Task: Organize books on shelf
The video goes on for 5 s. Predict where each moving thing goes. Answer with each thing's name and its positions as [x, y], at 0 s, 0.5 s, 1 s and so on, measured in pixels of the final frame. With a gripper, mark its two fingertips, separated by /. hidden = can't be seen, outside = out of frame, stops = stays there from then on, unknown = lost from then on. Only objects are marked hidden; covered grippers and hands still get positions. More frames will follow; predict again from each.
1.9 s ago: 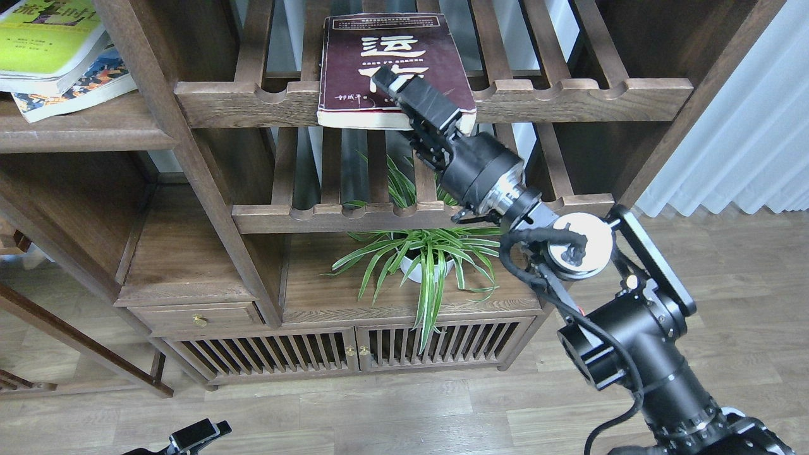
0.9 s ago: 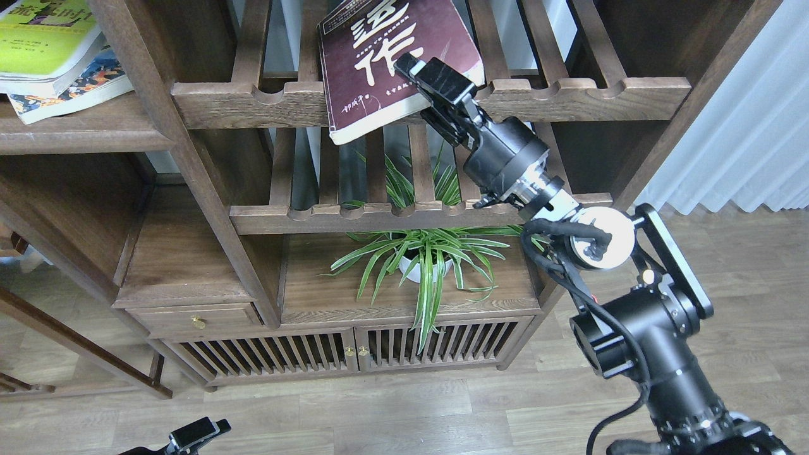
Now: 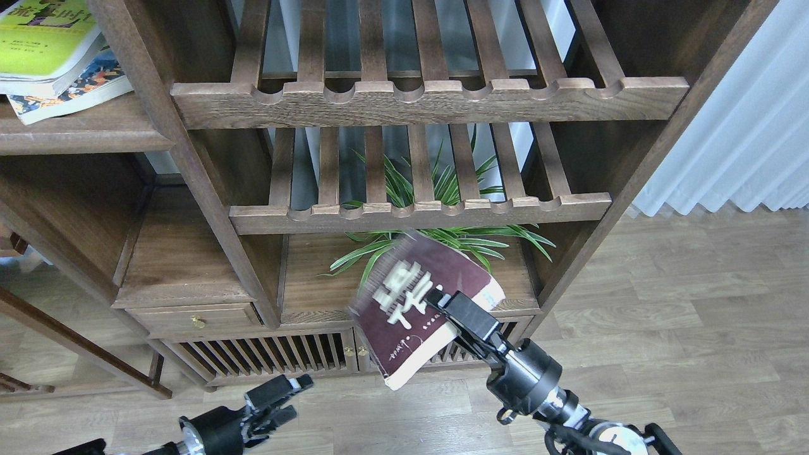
maroon book with white characters: [423, 307] [404, 319] [403, 302] [401, 303] [341, 315] [283, 336] [69, 282] [10, 102] [5, 49] [18, 15] [23, 5]
robot's left gripper: [296, 375]/[323, 421] [327, 334]/[362, 378] [359, 331]/[397, 373] [400, 297]/[410, 303] [336, 301]/[336, 301] [282, 329]/[282, 329] [95, 292]/[96, 294] outside outside outside outside
robot's right gripper: [420, 286]/[420, 286] [401, 292]/[401, 292] [394, 275]/[394, 276] [379, 284]/[379, 284] [393, 277]/[357, 330] [404, 276]/[365, 327] [406, 283]/[368, 333] [406, 283]/[369, 333] [406, 286]/[369, 336] [404, 291]/[368, 341] [404, 294]/[368, 345]

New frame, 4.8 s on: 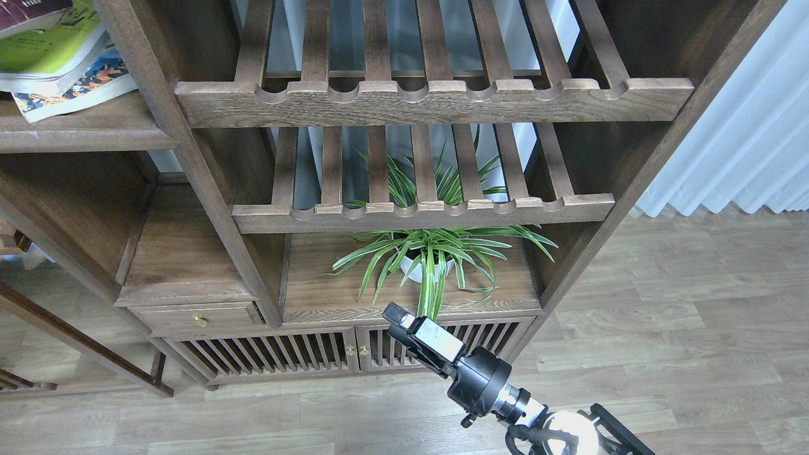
robot's left gripper: outside outside outside outside outside outside/[15, 78] outside/[50, 33] outside/[38, 21] outside outside outside

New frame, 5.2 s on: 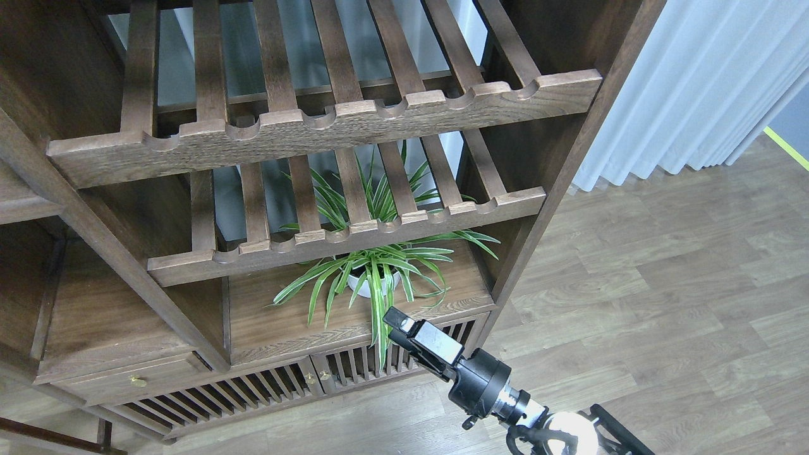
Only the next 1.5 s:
robot's right gripper: [406, 298]/[370, 348] [406, 298]/[370, 348] [405, 300]/[370, 350] [388, 314]/[355, 368]

